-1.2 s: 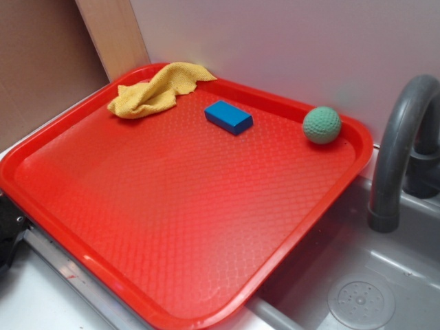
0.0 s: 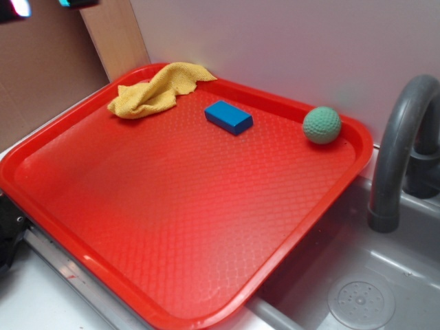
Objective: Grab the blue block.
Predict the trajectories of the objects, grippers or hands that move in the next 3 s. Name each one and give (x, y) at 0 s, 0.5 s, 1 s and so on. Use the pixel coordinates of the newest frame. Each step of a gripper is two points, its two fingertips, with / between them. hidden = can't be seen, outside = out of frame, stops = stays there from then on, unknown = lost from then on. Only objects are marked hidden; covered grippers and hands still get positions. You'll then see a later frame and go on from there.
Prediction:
blue block: (229, 118) (228, 118) (228, 119) (204, 106) (165, 85) (125, 64) (102, 51)
robot's right gripper: (29, 24)/(86, 12) (117, 56)/(165, 33) (182, 109)/(225, 90) (207, 130)/(249, 112) (203, 117)/(237, 109) (146, 66)/(180, 65) (81, 29)/(102, 31)

